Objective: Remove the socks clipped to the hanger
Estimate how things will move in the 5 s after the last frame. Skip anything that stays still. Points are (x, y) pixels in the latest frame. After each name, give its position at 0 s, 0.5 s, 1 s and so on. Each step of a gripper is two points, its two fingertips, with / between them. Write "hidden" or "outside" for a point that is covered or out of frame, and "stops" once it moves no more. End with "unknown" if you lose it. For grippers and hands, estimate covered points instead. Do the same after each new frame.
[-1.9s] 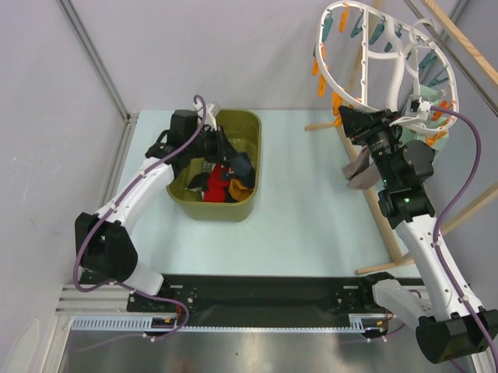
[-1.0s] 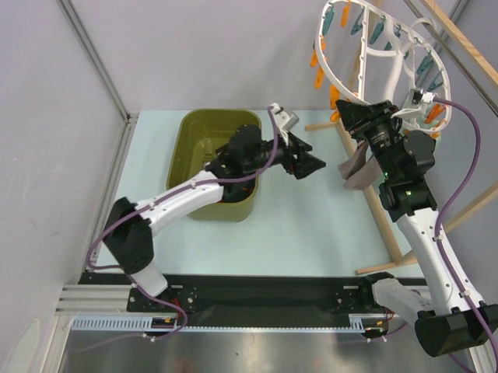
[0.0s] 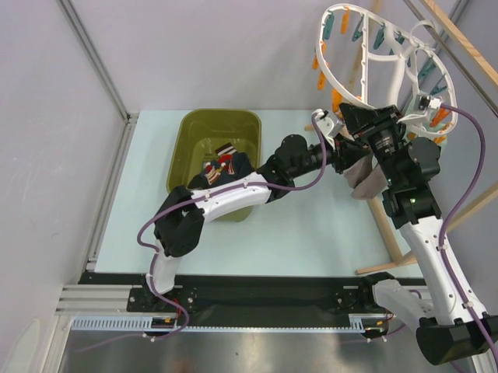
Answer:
taupe sock with striped cuff: (356, 166) (355, 170) (348, 167) (349, 168) (345, 166) (342, 167) (342, 169) (342, 169) (341, 168) (339, 168) (322, 168)
mint green cartoon socks: (420, 140) (423, 132) (416, 138) (420, 140) (415, 144) (414, 146) (415, 147) (412, 150) stops
robot's left gripper: (367, 148)/(370, 151) (365, 151)/(365, 151) (360, 141)/(360, 141) (355, 144)/(355, 144) (351, 147)/(351, 147) (352, 149)/(352, 149) (350, 147)/(350, 147) (350, 149)/(350, 149) (350, 149)/(350, 149) (350, 149)/(350, 149) (332, 153)/(332, 153)
robot's right gripper: (342, 104)/(345, 106) (347, 123)/(362, 129) (347, 151)/(370, 157) (352, 159)/(371, 167) (372, 114)/(386, 128) (343, 113)/(361, 125) (360, 113)/(379, 126) (362, 107)/(380, 118) (359, 108)/(375, 118) (367, 113)/(368, 113) (366, 112)/(367, 112)

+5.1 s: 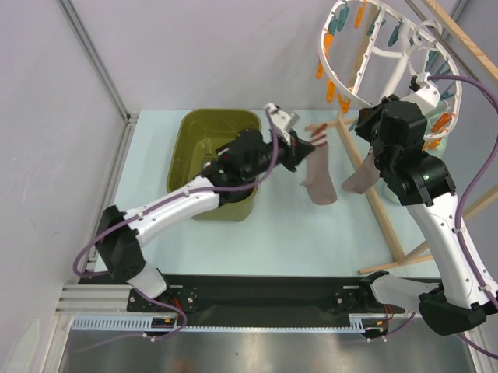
taupe sock with striped cuff: (319, 168) (247, 160) (238, 165) (230, 170) stops
taupe sock with striped cuff: (363, 173) (361, 172) (361, 171) (362, 171) (358, 170) (359, 172) (365, 174) (366, 176) (364, 180) (371, 179) (369, 179)
mint green cartoon socks: (413, 152) (411, 152) (411, 152) (411, 152) (406, 158) (401, 159) (406, 158) (420, 146) (417, 142) (420, 145) (417, 147)
robot's left gripper: (314, 146)/(314, 146) (229, 148)/(229, 148) (210, 143)/(210, 143) (229, 150)/(250, 160) (297, 143)/(312, 163) (344, 151)/(357, 170) (377, 160)/(378, 161) (379, 159)/(379, 159) (380, 162)/(380, 162) (383, 162)/(383, 162) (374, 160)/(381, 170)
robot's right gripper: (367, 112)/(367, 113) (365, 111)/(366, 111) (367, 111)/(367, 111) (365, 111)/(366, 111) (359, 108)/(360, 109) (360, 109)/(360, 110) (360, 109)/(364, 112) (368, 121)/(394, 136) (369, 173)/(399, 182) (353, 196)/(381, 203) (360, 199)/(360, 199)

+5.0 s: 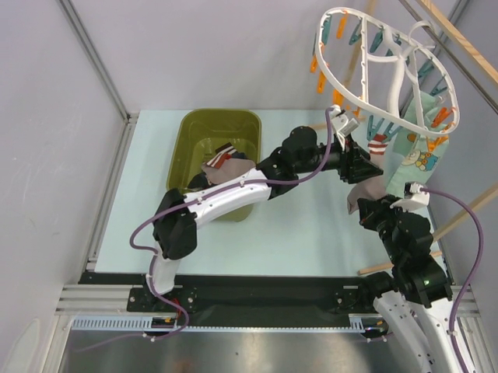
taupe sock with striped cuff: (370, 179) (363, 178) (362, 178) (360, 178) (358, 177) (356, 176) (356, 180) (352, 215) (348, 201) (328, 195) (264, 145)
robot's left gripper: (376, 160)/(382, 170) (365, 134)/(375, 148) (373, 121)/(383, 135) (370, 120)/(382, 134) (368, 120)/(380, 133) (368, 118)/(380, 131) (374, 120)/(378, 125) (377, 123)/(377, 123) (354, 142)/(366, 152) (269, 136)/(285, 145) (196, 154)/(216, 161)
robot's right gripper: (360, 199)/(360, 199) (354, 200)/(354, 200) (351, 199)/(351, 199) (349, 199)/(349, 199) (348, 199)/(348, 199) (347, 196)/(347, 196) (346, 196)/(346, 196) (346, 196)/(346, 196) (347, 203)/(347, 203) (328, 200)/(328, 200) (254, 144)/(254, 144)

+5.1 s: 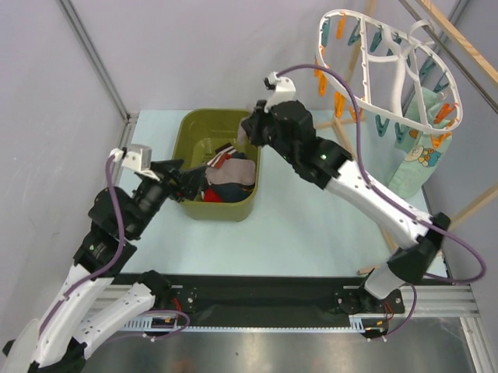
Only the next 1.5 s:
taupe sock with striped cuff: (246, 131) (216, 154) (215, 155) (218, 152)
mint green cartoon socks: (419, 145) (418, 142) (420, 138) (415, 133)
robot's left gripper: (185, 159)/(206, 164) (174, 159)/(197, 163) (200, 157)/(224, 172) (220, 165)/(235, 188)
robot's right gripper: (244, 123)/(244, 123) (207, 146)/(230, 142) (236, 173)/(265, 165) (293, 186)/(320, 182)

